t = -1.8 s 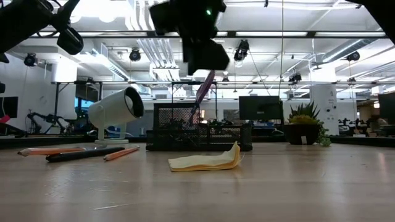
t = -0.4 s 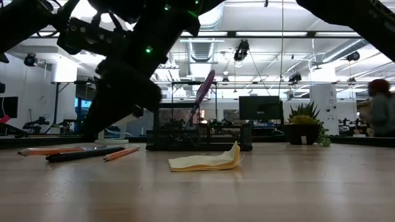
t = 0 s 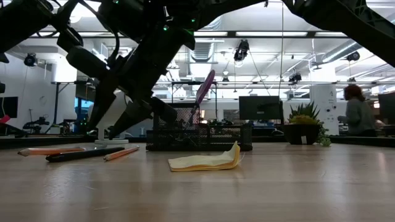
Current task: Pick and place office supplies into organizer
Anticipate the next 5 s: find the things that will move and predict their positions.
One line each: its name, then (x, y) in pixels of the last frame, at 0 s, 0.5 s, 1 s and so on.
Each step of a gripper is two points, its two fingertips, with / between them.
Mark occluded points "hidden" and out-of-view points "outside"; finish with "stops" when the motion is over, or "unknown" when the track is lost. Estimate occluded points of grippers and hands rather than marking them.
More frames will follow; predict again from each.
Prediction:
orange pencil: (122, 154) (122, 154) (122, 154) (122, 154) (125, 153) (147, 153) (162, 153) (165, 149) (162, 151) (160, 153) (168, 152)
orange pencil: (52, 151) (52, 151) (52, 151) (52, 151) (52, 151) (52, 151) (52, 151) (53, 156) (55, 160) stops
yellow sticky note pad: (206, 161) (206, 161) (206, 161) (206, 161) (206, 161) (206, 161) (212, 160) stops
robot's right gripper: (90, 128)/(106, 136) (129, 144)/(141, 145) (117, 137)/(133, 135) (112, 142)/(126, 139) (125, 153)/(142, 150) (155, 163)/(169, 158) (162, 168)/(165, 167) (155, 153)/(156, 153) (156, 139)/(157, 139) (179, 137)/(179, 137) (200, 143)/(200, 143)

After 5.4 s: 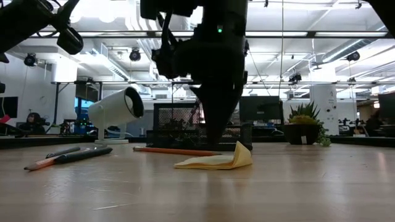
orange pencil: (177, 152) (180, 151) (180, 151) (180, 151) (183, 151) (176, 148) (175, 146) stops
robot's left gripper: outside outside outside outside outside outside outside (102, 48)/(98, 41) (116, 100)/(113, 97) (131, 119)/(127, 119) (135, 128)/(131, 128)
robot's right gripper: (214, 145)/(214, 145) (230, 129)/(230, 129) (220, 139)/(220, 139) (220, 145)/(220, 145) (219, 152)/(219, 152) (217, 157)/(217, 157) stops

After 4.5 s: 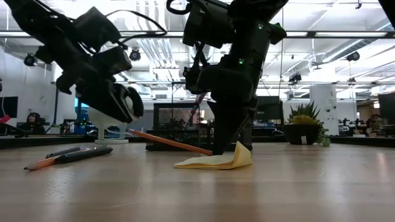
orange pencil: (175, 144) (175, 144) (175, 144) (171, 140) (158, 99) (153, 84) (158, 102) (165, 111) stops
robot's left gripper: (131, 119)/(127, 119) (135, 128)/(131, 128) (134, 131)/(129, 132) (127, 134)/(126, 135) (124, 77)/(124, 78) (127, 59)/(127, 59) (137, 77)/(135, 78) (149, 49)/(144, 53) (97, 46)/(94, 41) (78, 46)/(71, 35) (86, 13)/outside
robot's right gripper: (218, 158)/(218, 158) (217, 158)/(217, 158) (217, 158)/(217, 158) (217, 158)/(217, 158) (223, 136)/(223, 136) (222, 127)/(222, 127) (221, 126)/(221, 126) (220, 125)/(220, 125) (175, 106)/(175, 106) (136, 93)/(136, 94) (126, 84)/(126, 84)

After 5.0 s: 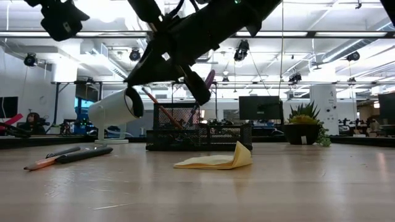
robot's left gripper: (86, 13)/outside outside (37, 10)/outside outside (18, 22)/outside (31, 39)/(10, 15) (36, 57)/(18, 38) (44, 105)/(24, 100) (73, 124)/(55, 125) (82, 144)/(62, 148) (70, 154)/(63, 155)
robot's right gripper: (126, 84)/(126, 84) (107, 55)/(107, 55) (105, 58)/(105, 58) (48, 96)/(48, 96) (108, 99)/(111, 100) (93, 121)/(113, 131) (96, 140)/(114, 146) (125, 98)/(136, 99) (179, 101)/(180, 98) (209, 102)/(208, 99) (217, 102)/(217, 99)

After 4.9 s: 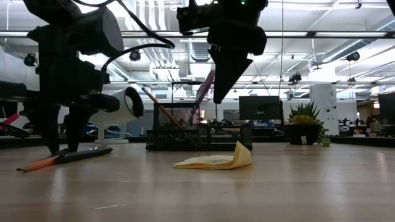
orange pencil: (53, 160) (101, 157) (129, 155) stops
thick black pen: (83, 155) (118, 152) (139, 150) stops
dark grey pen: (64, 152) (83, 129) (104, 115) (128, 111) (152, 108) (168, 108) (170, 114) stops
black and silver pen: (96, 148) (99, 148) (101, 147) (101, 147) (101, 147) (101, 147) (101, 147) (101, 147) (101, 147) (106, 147) (106, 147)
robot's left gripper: (73, 155)/(60, 156) (65, 151)/(63, 152) (114, 88)/(113, 89) (149, 66)/(149, 67) (159, 90)/(158, 90) (166, 89)/(160, 92) (124, 74)/(118, 74) (104, 118)/(91, 120) (112, 145)/(100, 147) (112, 147)/(108, 148) (102, 145)/(102, 145)
robot's right gripper: (217, 101)/(217, 98) (225, 111)/(225, 106) (238, 89)/(244, 84) (270, 79)/(280, 75) (270, 78)/(281, 75) (271, 81)/(282, 78) (274, 92)/(284, 87) (269, 107)/(268, 105) (266, 107)/(266, 105) (257, 108)/(257, 106) (253, 107)/(253, 105)

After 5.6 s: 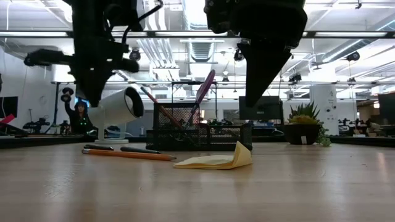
orange pencil: (129, 155) (129, 155) (129, 155) (128, 155) (124, 155) (120, 156) stops
thick black pen: (141, 150) (141, 150) (141, 150) (141, 151) (142, 151) (143, 152) (144, 152) (145, 152) (145, 152) (147, 151) (151, 151)
robot's left gripper: (97, 108)/(97, 108) (98, 88)/(98, 88) (87, 108)/(87, 108) (94, 110)/(92, 107) (103, 106)/(101, 103) (104, 115)/(102, 113) (105, 112)/(101, 110) (108, 132)/(103, 130) (114, 147)/(109, 147) (118, 154)/(113, 154) (115, 155)/(112, 155)
robot's right gripper: (251, 106)/(252, 105) (177, 97)/(182, 100) (146, 112)/(152, 114) (149, 135)/(160, 136) (155, 149)/(161, 149) (168, 157)/(171, 157) (175, 162)/(178, 161) (175, 162)/(177, 162) (172, 161)/(174, 161) (161, 139)/(166, 139) (187, 141)/(191, 139)

